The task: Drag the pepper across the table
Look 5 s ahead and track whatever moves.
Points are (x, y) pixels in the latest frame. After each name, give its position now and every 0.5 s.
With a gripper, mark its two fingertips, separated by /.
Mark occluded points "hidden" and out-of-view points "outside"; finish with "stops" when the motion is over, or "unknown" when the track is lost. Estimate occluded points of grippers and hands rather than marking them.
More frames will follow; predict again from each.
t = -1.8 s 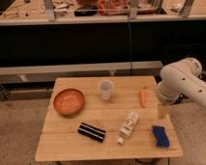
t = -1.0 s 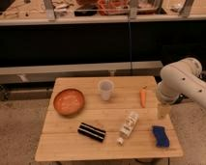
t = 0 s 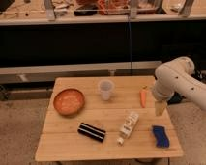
robot's right gripper: (157, 116)/(149, 94) (155, 114)/(145, 93) (153, 112)/(142, 92) (152, 111)/(140, 92) (152, 110)/(139, 92) (152, 109)/(139, 93) (153, 108)/(139, 93) (154, 107)/(139, 93) (153, 106)/(138, 92) stops

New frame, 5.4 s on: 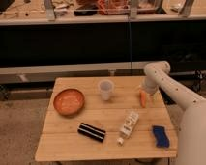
orange pepper: (143, 98) (143, 98) (143, 98) (143, 98) (143, 98) (142, 97) (140, 97) (138, 97) (136, 97) (136, 98) (134, 99)
robot's right gripper: (152, 105)/(136, 93) (151, 105)/(135, 94) (150, 105)/(134, 95) (150, 105)/(133, 95) (149, 105)/(132, 96) (147, 106)/(132, 98) (141, 104)/(135, 101) (138, 102)/(137, 102) (136, 104)/(134, 103) (135, 105)/(133, 104) (134, 106)/(132, 105)

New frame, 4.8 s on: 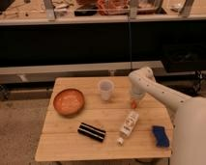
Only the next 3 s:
orange pepper: (135, 99) (134, 100) (133, 101) (134, 102) (133, 103) (133, 104) (132, 105)
robot's right gripper: (134, 106)/(132, 105) (133, 106)/(131, 106) (133, 107)/(131, 106) (132, 109)/(130, 108) (132, 109)/(130, 108) (131, 110)/(129, 109) (131, 112)/(129, 111)

